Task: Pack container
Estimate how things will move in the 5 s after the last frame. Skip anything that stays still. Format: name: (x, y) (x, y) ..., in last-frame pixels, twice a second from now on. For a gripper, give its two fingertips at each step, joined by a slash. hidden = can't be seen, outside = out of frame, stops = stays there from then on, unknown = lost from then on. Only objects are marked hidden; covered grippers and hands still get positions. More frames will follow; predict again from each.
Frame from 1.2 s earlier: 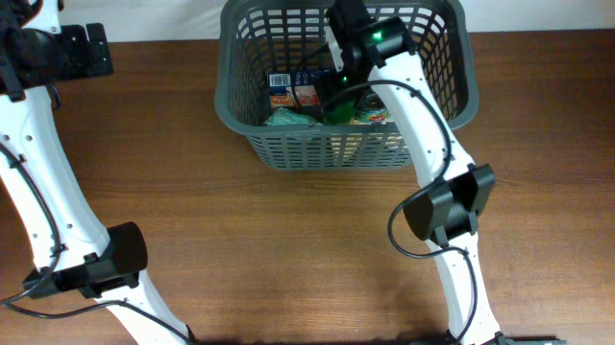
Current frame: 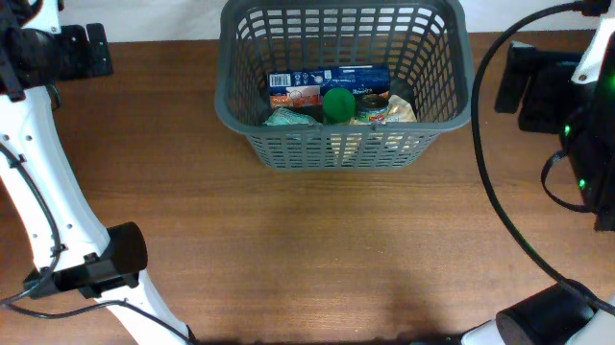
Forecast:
robot's left gripper: (41, 61)/(104, 52) (41, 61)/(104, 52) (41, 61)/(104, 52) (41, 61)/(105, 53) (41, 61)/(105, 53) (41, 61)/(105, 53) (58, 75)/(119, 68) (99, 81)/(168, 84) (138, 174)/(201, 181) (155, 200)/(213, 206) (169, 210)/(221, 216)
robot's right gripper: (520, 48)/(613, 54) outside (564, 178)/outside (454, 209)/(504, 214) (448, 216)/(497, 221) stops

